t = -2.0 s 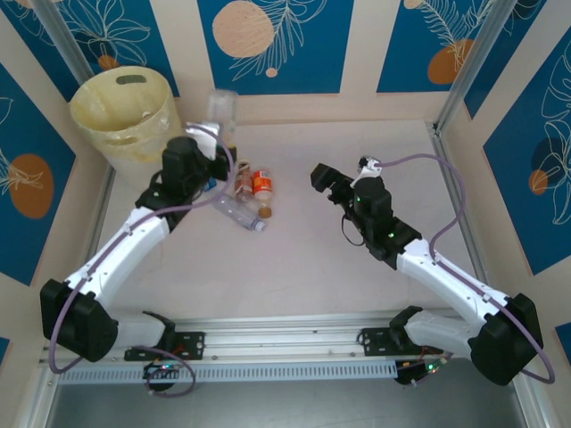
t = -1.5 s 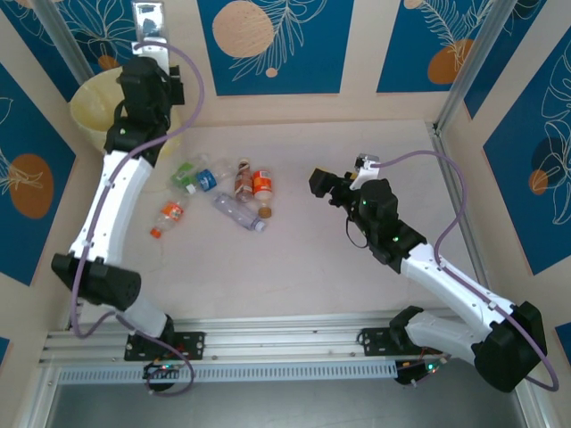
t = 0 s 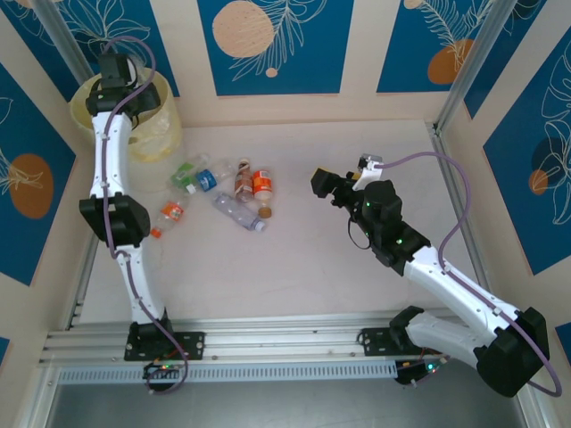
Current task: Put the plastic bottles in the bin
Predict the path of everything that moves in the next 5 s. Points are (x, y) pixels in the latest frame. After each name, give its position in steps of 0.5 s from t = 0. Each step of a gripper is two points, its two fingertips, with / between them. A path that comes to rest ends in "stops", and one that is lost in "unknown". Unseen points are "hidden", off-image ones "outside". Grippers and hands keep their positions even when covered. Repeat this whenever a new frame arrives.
clear bottle with white cap: (238, 212) (238, 212) (238, 212) (238, 212) (238, 212) (238, 213) (236, 210) (233, 201) (229, 193) (194, 143) (151, 83)
robot's left gripper: (131, 102)/(151, 97) (130, 89)/(160, 80) (145, 84)/(178, 77) (198, 106)/(230, 106) (216, 186)/(244, 171) (226, 220)/(250, 204) (229, 223)/(245, 213) (230, 220)/(241, 214) (221, 200)/(233, 197) (196, 134)/(209, 131) (151, 77)/(165, 73)
robot's right gripper: (319, 169)/(348, 173) (319, 175)/(347, 179) (321, 179)/(349, 183) (310, 186)/(337, 185) (307, 187)/(334, 186) (307, 187)/(334, 187) (308, 188)/(335, 189) (308, 188)/(335, 190) (306, 186)/(333, 188) (274, 196)/(298, 184) (254, 216)/(274, 190)

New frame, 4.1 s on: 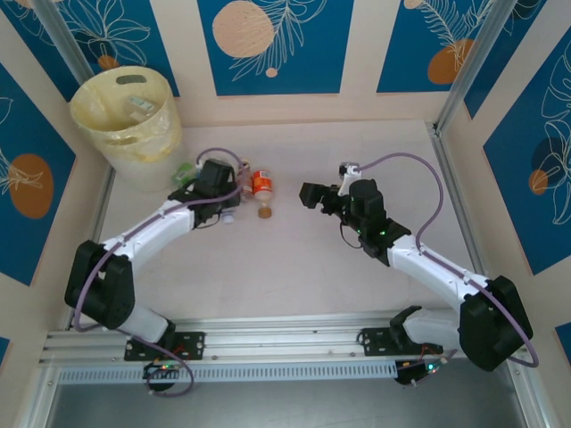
clear bottle with white cap: (228, 191) (186, 131) (143, 71) hidden hidden hidden hidden hidden hidden (109, 115) (109, 115)
robot's left gripper: (219, 194)/(231, 191) (191, 121)/(203, 118) (139, 73)/(153, 69) (100, 90)/(114, 86) (88, 99)/(112, 95) (87, 87)/(123, 75) (160, 111)/(194, 104) (173, 173)/(207, 181) (154, 201)/(185, 210) (160, 213)/(188, 219) (166, 215)/(189, 221)
robot's right gripper: (305, 185)/(331, 186) (266, 202)/(290, 186) (254, 215)/(274, 189) (256, 213)/(277, 187) (256, 214)/(278, 188) (259, 209)/(283, 187) (277, 196)/(305, 185) (289, 187)/(316, 182) (295, 182)/(322, 178) (298, 181)/(325, 178) (301, 178)/(328, 176)

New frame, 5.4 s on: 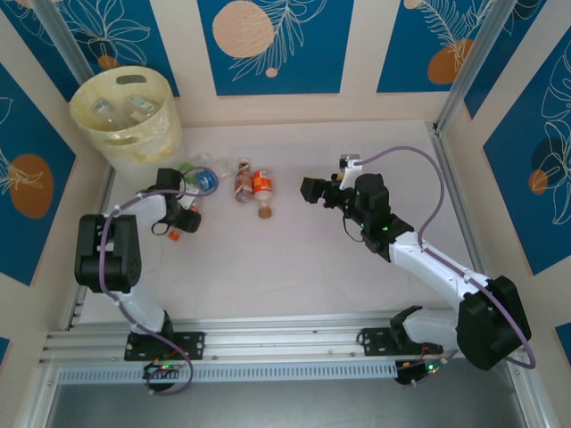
clear bottle with orange cap: (186, 213) (197, 194) (180, 120) hidden hidden hidden hidden hidden hidden hidden hidden
robot's left gripper: (178, 219)/(194, 225) (184, 202)/(198, 208) (180, 119)/(197, 124) (139, 71)/(157, 71) (134, 93)/(155, 91) (132, 79)/(160, 76) (160, 79)/(196, 79) (185, 123)/(218, 123) (194, 171)/(223, 168) (194, 170)/(223, 167) (212, 177)/(238, 173)
robot's right gripper: (305, 178)/(332, 175) (307, 177)/(334, 176) (310, 175)/(337, 175) (320, 180)/(346, 182) (324, 183)/(351, 185) (324, 185)/(351, 187) (318, 190)/(345, 193) (288, 202)/(314, 202) (257, 210)/(280, 208) (258, 212)/(278, 210) (267, 214)/(277, 211)

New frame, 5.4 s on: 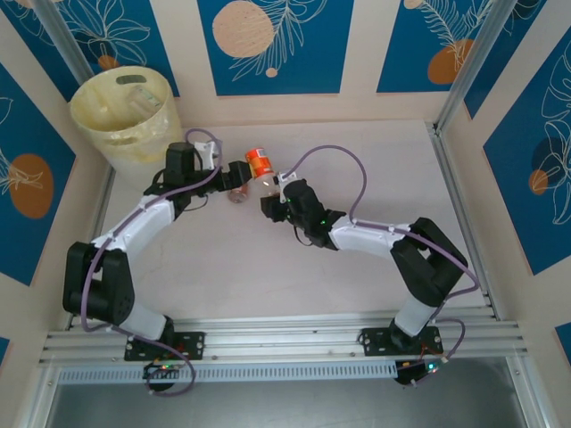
orange-label bottle with gold cap: (262, 173) (242, 174) (231, 161) (186, 109) (156, 99) (127, 90) (137, 109) (140, 113) stops
robot's left gripper: (234, 177)/(253, 171) (242, 168)/(256, 162) (239, 162)/(248, 159) (173, 88)/(192, 87) (107, 60)/(129, 55) (113, 87)/(131, 79) (120, 90)/(146, 75) (124, 79)/(150, 65) (178, 101)/(210, 96) (218, 139)/(249, 136) (231, 174)/(259, 175)
robot's right gripper: (265, 199)/(275, 196) (247, 202)/(255, 196) (242, 204)/(258, 191) (264, 185)/(292, 174) (271, 190)/(300, 182) (271, 192)/(300, 185) (258, 197)/(287, 187) (256, 197)/(285, 187) (270, 194)/(300, 187) (293, 186)/(322, 185) (298, 185)/(326, 186)

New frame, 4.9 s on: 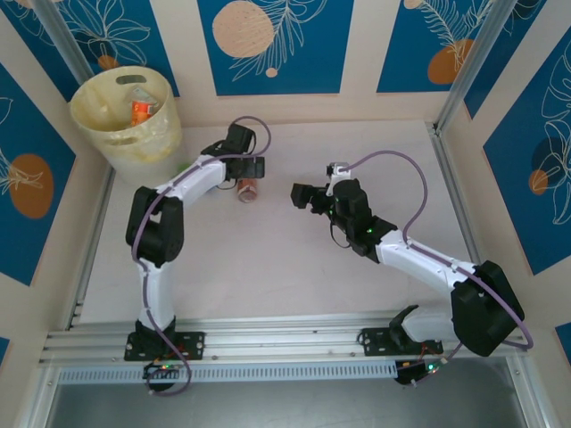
brown-label bottle: (247, 181) (249, 181) (248, 180) (252, 134) (201, 76) (139, 68) (111, 92) (112, 119) stops
robot's left gripper: (230, 168)/(258, 169) (240, 188)/(262, 188) (245, 190)/(261, 191) (242, 144)/(259, 147) (188, 90)/(209, 92) (124, 76)/(146, 78) (86, 94)/(110, 95) (63, 80)/(103, 77) (122, 68)/(161, 68) (196, 89)/(230, 94) (219, 148)/(246, 158)
robot's right gripper: (297, 185)/(326, 185) (298, 187)/(327, 187) (299, 186)/(328, 187) (301, 185)/(330, 185) (300, 186)/(329, 186) (300, 186)/(328, 186) (300, 187)/(329, 188) (299, 185)/(327, 186) (300, 187)/(329, 188) (302, 189)/(329, 189) (286, 203)/(310, 188)

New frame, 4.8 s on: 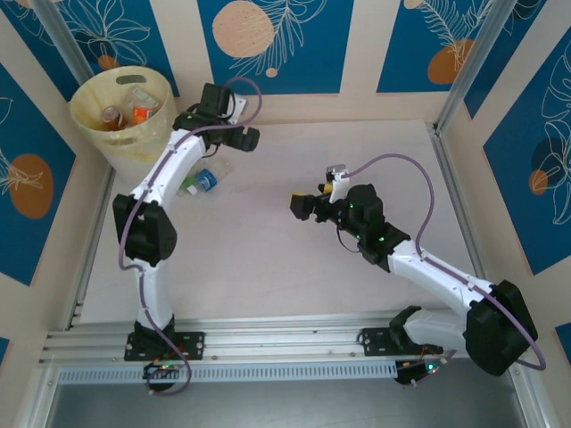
blue-label bottle: (209, 178) (210, 179) (210, 179) (206, 148) (201, 109) (185, 77) (132, 67) (105, 71) (116, 109) hidden (118, 117)
robot's left gripper: (222, 129)/(251, 138) (211, 163)/(238, 173) (203, 171)/(225, 177) (210, 181)/(229, 186) (219, 173)/(235, 178) (173, 65)/(196, 69) (120, 68)/(143, 65) (86, 82)/(110, 80) (75, 85)/(114, 83) (116, 87)/(157, 87) (189, 145)/(221, 150)
robot's right gripper: (293, 194)/(319, 186) (282, 209)/(305, 191) (281, 210)/(304, 191) (280, 211)/(303, 192) (278, 210)/(301, 191) (275, 209)/(298, 189) (275, 210)/(297, 190) (273, 212)/(296, 193) (269, 214)/(291, 195) (270, 213)/(293, 194) (280, 208)/(305, 194)

